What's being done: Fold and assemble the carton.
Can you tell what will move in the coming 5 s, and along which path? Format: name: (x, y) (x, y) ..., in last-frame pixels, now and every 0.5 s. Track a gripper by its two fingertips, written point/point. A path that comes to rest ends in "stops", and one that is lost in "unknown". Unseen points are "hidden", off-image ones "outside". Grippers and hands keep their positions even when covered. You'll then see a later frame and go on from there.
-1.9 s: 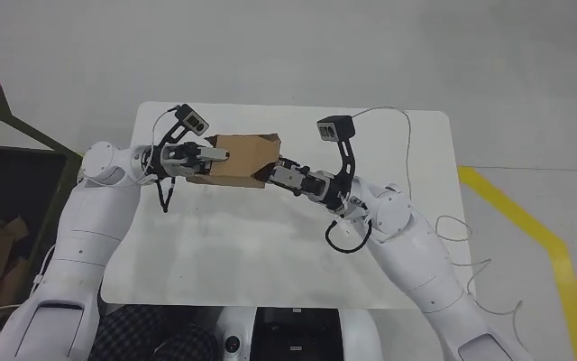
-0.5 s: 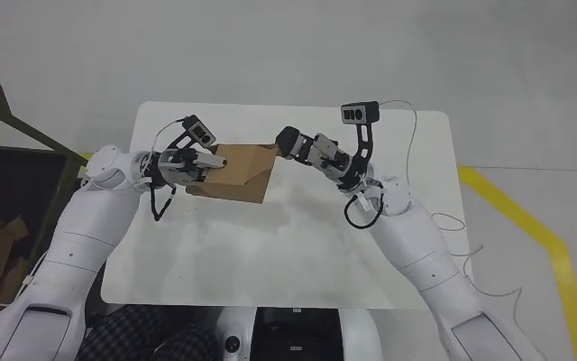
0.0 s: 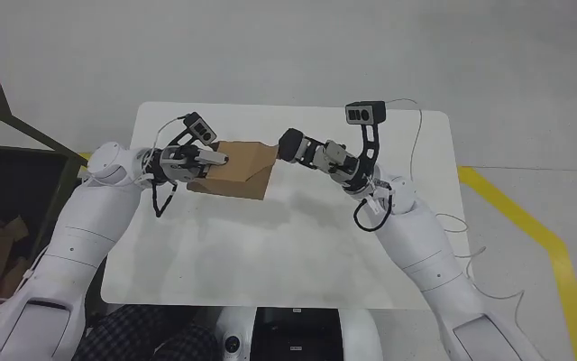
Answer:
brown cardboard carton: (235, 169) (233, 174) (232, 175) (229, 163) (226, 164) (225, 161) stops
robot's left gripper: (229, 161)/(229, 160) (228, 162)/(228, 162) (227, 160)/(227, 159) (223, 155)/(223, 155) (223, 153)/(222, 153) stops
robot's right gripper: (330, 148)/(280, 140) (304, 152)/(263, 150) (312, 147)/(262, 141) (316, 148)/(265, 139) (299, 160)/(254, 150) (319, 142)/(285, 129) (278, 148)/(296, 124) (261, 161)/(288, 131) (258, 164)/(288, 135) (258, 161)/(289, 130) (254, 157)/(289, 122)

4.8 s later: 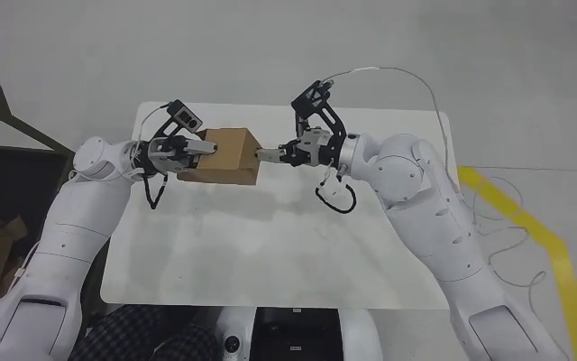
brown cardboard carton: (222, 157) (223, 158) (225, 159) (223, 160) (224, 171) (234, 188) (251, 189) (261, 191) (272, 193) stops
robot's left gripper: (219, 149)/(219, 149) (223, 152)/(222, 151) (223, 152)/(223, 151) (222, 153)/(222, 152) (233, 167)/(233, 167) (245, 189)/(246, 189) (261, 197)/(262, 198) (276, 208)/(277, 209) (278, 184)/(301, 213) (273, 151)/(289, 188) (230, 101)/(239, 146)
robot's right gripper: (256, 158)/(290, 123) (249, 161)/(282, 124) (244, 162)/(277, 125) (265, 155)/(299, 123) (281, 155)/(315, 113) (292, 159)/(328, 112) (310, 165)/(348, 118) (318, 175)/(355, 128) (320, 175)/(357, 128) (331, 168)/(368, 124) (323, 163)/(359, 121)

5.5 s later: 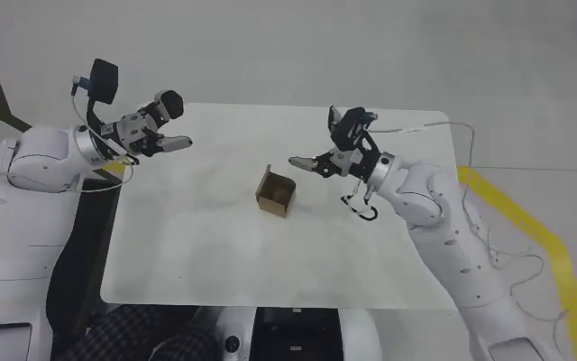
brown cardboard carton: (276, 192) (276, 192) (276, 192) (275, 193) (275, 193) (274, 193) (261, 188) (265, 171) (283, 175) (298, 188) (298, 190)
robot's right gripper: (289, 165)/(322, 115) (275, 176)/(299, 120) (273, 185)/(293, 128) (266, 199)/(275, 143) (266, 204)/(267, 149) (261, 190)/(259, 165) (268, 170)/(268, 169) (280, 158)/(280, 157) (305, 165)/(305, 164) (318, 178)/(318, 177) (301, 195)/(332, 166)

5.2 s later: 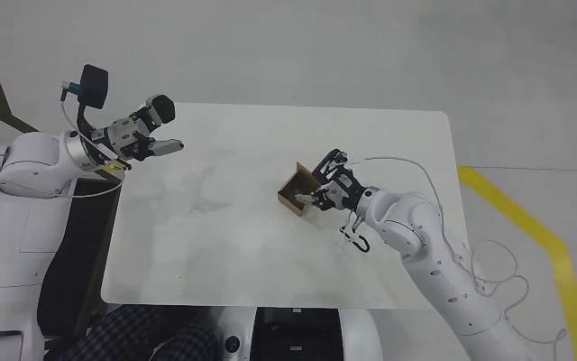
brown cardboard carton: (298, 190) (298, 190) (298, 190) (300, 165) (303, 138) (304, 129) (301, 129) (302, 137) (303, 144) (299, 143) (297, 143)
robot's left gripper: (173, 104)/(182, 149) (173, 104)/(182, 149) (173, 104)/(182, 149) (173, 104)/(182, 149) (173, 104)/(182, 149) (173, 104)/(182, 149) (176, 99)/(191, 153) (199, 108)/(217, 169) (223, 130)/(231, 192) (226, 128)/(232, 191) (237, 127)/(245, 192)
robot's right gripper: (295, 200)/(329, 160) (294, 200)/(325, 162) (302, 182)/(310, 173) (308, 150)/(309, 150) (323, 128)/(323, 128) (325, 124)/(325, 124) (321, 125)/(321, 125) (323, 135)/(324, 135) (321, 146)/(321, 146) stops

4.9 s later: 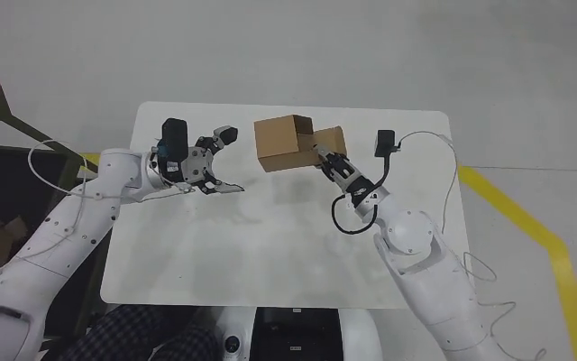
brown cardboard carton: (296, 143) (300, 142) (300, 142) (300, 145) (305, 173) (304, 174) (304, 174) (304, 174) (302, 173) (298, 173) (299, 179)
robot's left gripper: (236, 130)/(243, 194) (237, 126)/(245, 190) (237, 126)/(245, 190) (238, 127)/(247, 191) (255, 145)/(259, 210) (268, 145)/(272, 210) (275, 151)/(279, 197) (277, 153)/(279, 195) (275, 152)/(278, 194) (268, 152)/(271, 194) (271, 155)/(273, 199)
robot's right gripper: (314, 145)/(314, 145) (318, 144)/(318, 145) (318, 144)/(318, 145) (318, 147)/(318, 147) (323, 175)/(323, 175) (323, 176)/(323, 176) (321, 176)/(322, 176) (322, 175)/(322, 176) (323, 170)/(328, 179) (381, 150)/(370, 165) (335, 164)/(335, 164)

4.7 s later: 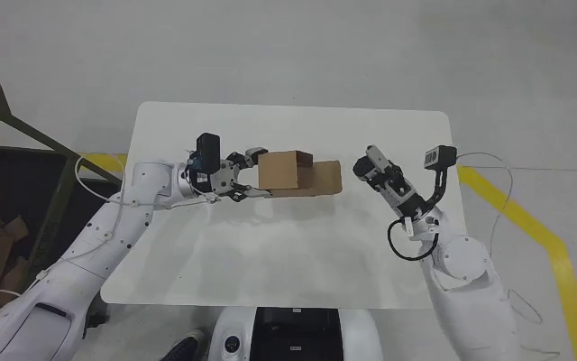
brown cardboard carton: (296, 174) (302, 182) (307, 188) (310, 193) (310, 193) (309, 192) (303, 186) (293, 178) (288, 174) (291, 175) (294, 181)
robot's left gripper: (268, 154)/(271, 196) (274, 158)/(275, 202) (283, 164)/(282, 210) (288, 169)/(285, 215) (289, 169)/(285, 215) (287, 167)/(284, 213) (279, 163)/(277, 208) (263, 152)/(264, 197) (264, 151)/(266, 196) (263, 148)/(265, 193) (268, 157)/(268, 203)
robot's right gripper: (370, 149)/(359, 160) (323, 173)/(323, 173) (306, 187)/(306, 187) (292, 191)/(292, 191) (282, 192)/(282, 191) (277, 190)/(277, 190) (299, 179)/(299, 179) (328, 169)/(328, 169) (301, 199)/(301, 199) (299, 206)/(299, 205) (303, 193)/(303, 193)

